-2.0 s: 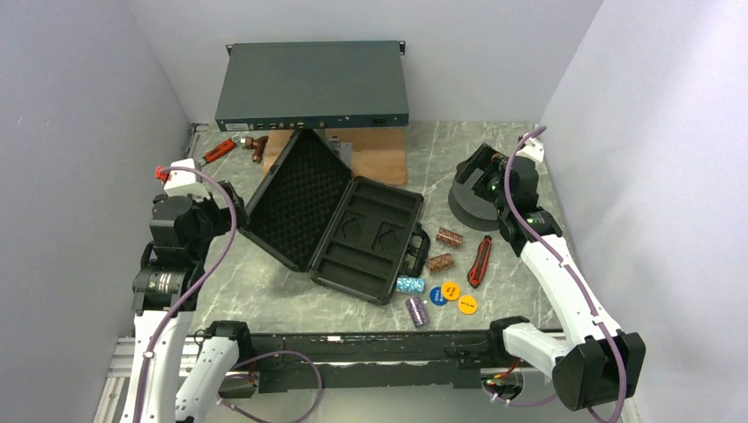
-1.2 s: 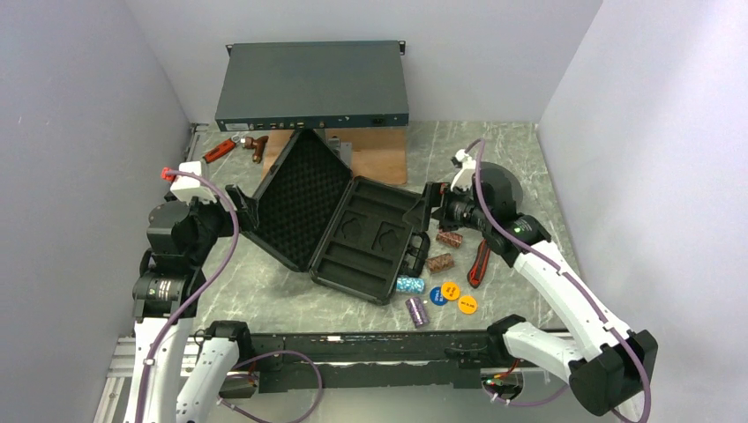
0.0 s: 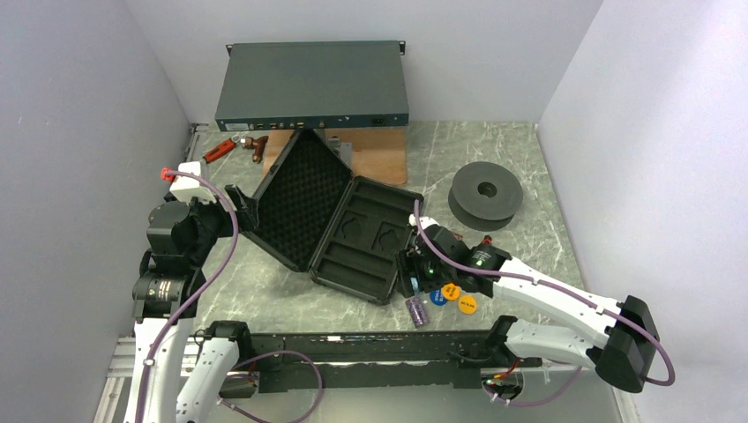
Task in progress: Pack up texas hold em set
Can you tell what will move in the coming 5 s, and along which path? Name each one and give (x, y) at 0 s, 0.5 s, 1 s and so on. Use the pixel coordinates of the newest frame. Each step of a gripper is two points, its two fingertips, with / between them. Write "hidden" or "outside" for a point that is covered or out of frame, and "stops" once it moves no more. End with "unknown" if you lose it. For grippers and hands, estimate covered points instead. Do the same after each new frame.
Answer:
purple poker chip stack: (417, 311) (417, 311) (417, 311) (417, 311) (417, 310) (409, 304) (394, 288) (370, 277) (354, 278) hidden (331, 270)
robot's left gripper: (218, 204)/(255, 199) (217, 204)/(254, 199) (217, 204)/(254, 199) (217, 204)/(254, 199) (217, 206)/(254, 201) (210, 208)/(249, 201) (198, 211)/(238, 201) (201, 211)/(240, 201) (213, 209)/(253, 205) (218, 210)/(258, 208) (226, 210)/(265, 210)
robot's right gripper: (398, 289)/(422, 281) (404, 308)/(424, 302) (408, 310)/(425, 305) (411, 316)/(426, 310) (410, 316)/(422, 311) (403, 307)/(415, 300) (396, 290)/(407, 282) (371, 281)/(380, 270) (356, 287)/(362, 274) (337, 276)/(342, 263) (335, 272)/(339, 260)

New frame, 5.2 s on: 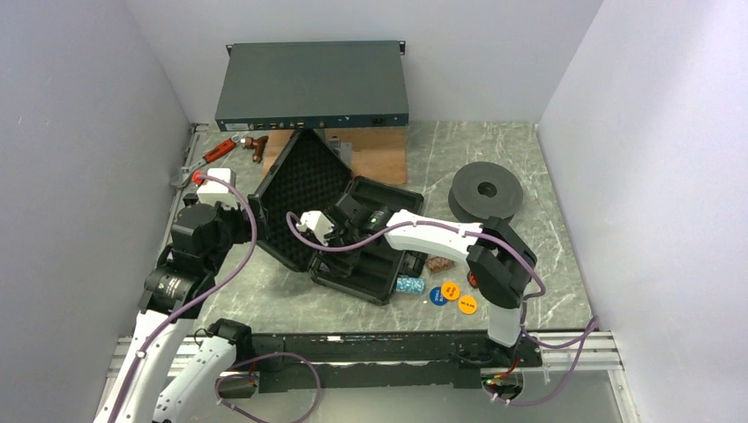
robot's right gripper: (333, 273)/(337, 262) (332, 275)/(336, 263) (331, 274)/(336, 262) (330, 271)/(340, 251) (337, 263)/(347, 246) (352, 271)/(356, 266) (352, 273)/(353, 272) (346, 273)/(347, 272) (346, 275)/(347, 274) (350, 262)/(360, 252) (380, 256)/(403, 244)

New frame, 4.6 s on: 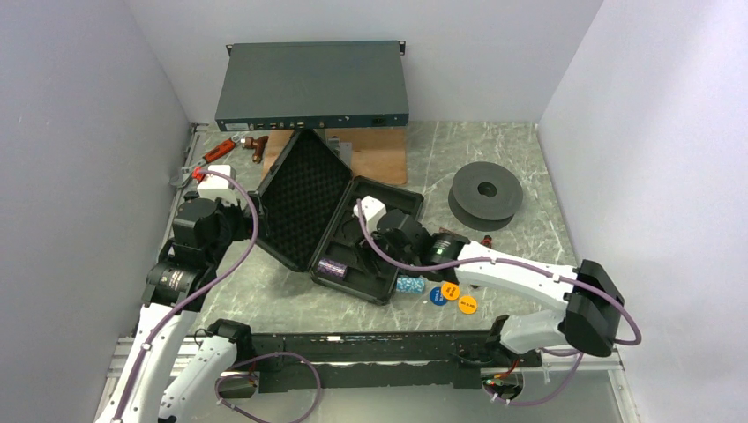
robot's right gripper: (358, 263)/(373, 249) (393, 253)/(420, 245) (430, 257)/(465, 264) (445, 274)/(476, 286) (441, 278)/(469, 289) (438, 279)/(460, 286) (437, 281)/(457, 288) stops

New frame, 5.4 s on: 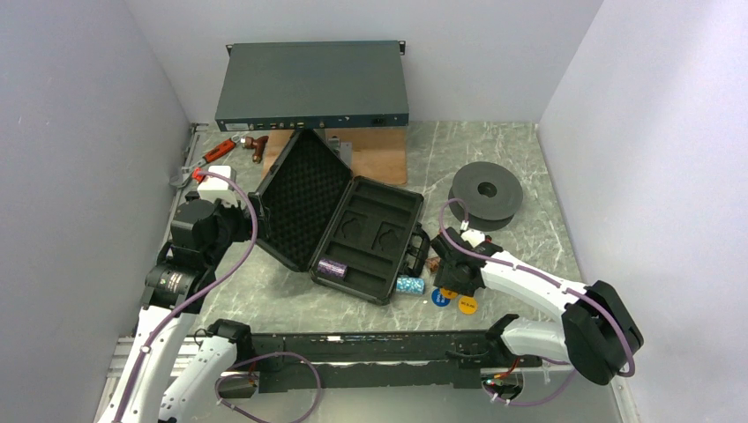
orange blind button: (449, 291) (446, 290) (434, 282) (414, 262) (392, 226) hidden hidden hidden hidden hidden hidden
robot's right gripper: (442, 286)/(458, 291) (439, 285)/(455, 289) (428, 280)/(444, 283) (409, 256)/(423, 256) (389, 221)/(404, 216) (357, 207)/(369, 197) (343, 214)/(353, 202) (340, 225)/(349, 213) (341, 226)/(350, 214) (344, 231)/(352, 218) (346, 236)/(352, 222)

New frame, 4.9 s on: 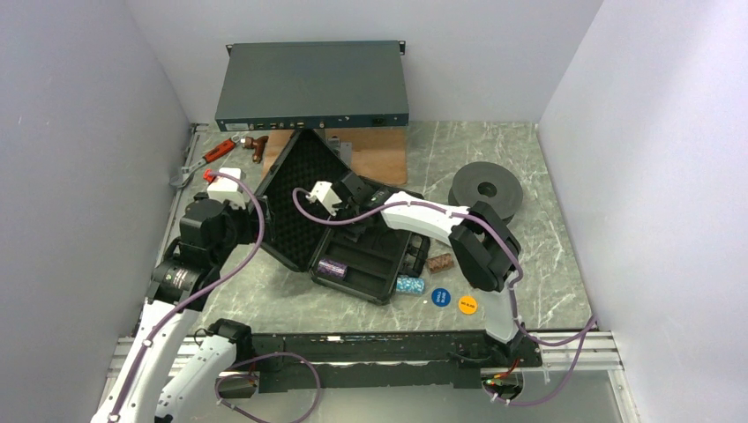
robot's right gripper: (346, 235)/(353, 222) (346, 236)/(352, 223) (345, 238)/(355, 218) (345, 237)/(355, 216) (342, 237)/(354, 214) (342, 240)/(356, 214) (350, 244)/(367, 217) (373, 249)/(399, 228) (401, 258)/(434, 247) (424, 267)/(458, 264) (426, 277)/(461, 281)

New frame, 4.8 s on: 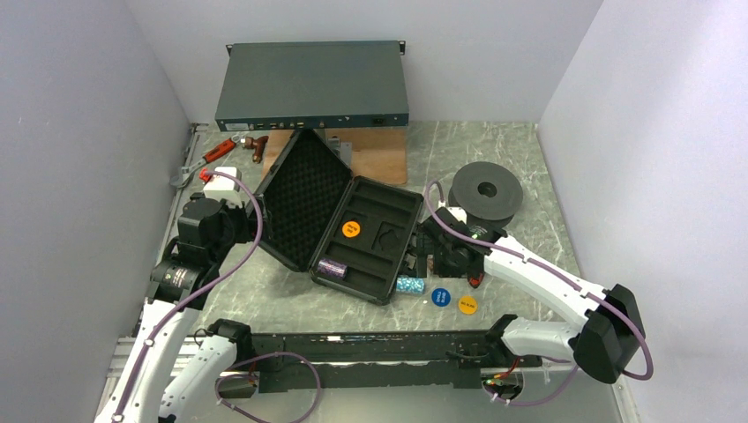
blue blind button: (441, 297) (441, 297) (441, 297) (441, 297) (441, 297) (441, 297) (441, 297) (441, 297) (441, 296) (441, 288) (441, 282)
robot's right gripper: (424, 274)/(458, 275) (433, 284)/(463, 292) (434, 290)/(457, 298) (432, 290)/(454, 298) (432, 291)/(453, 298) (433, 292)/(454, 299) (433, 292)/(451, 299) (434, 293)/(450, 298) (435, 292)/(451, 297) (437, 285)/(452, 291) (435, 273)/(450, 279)

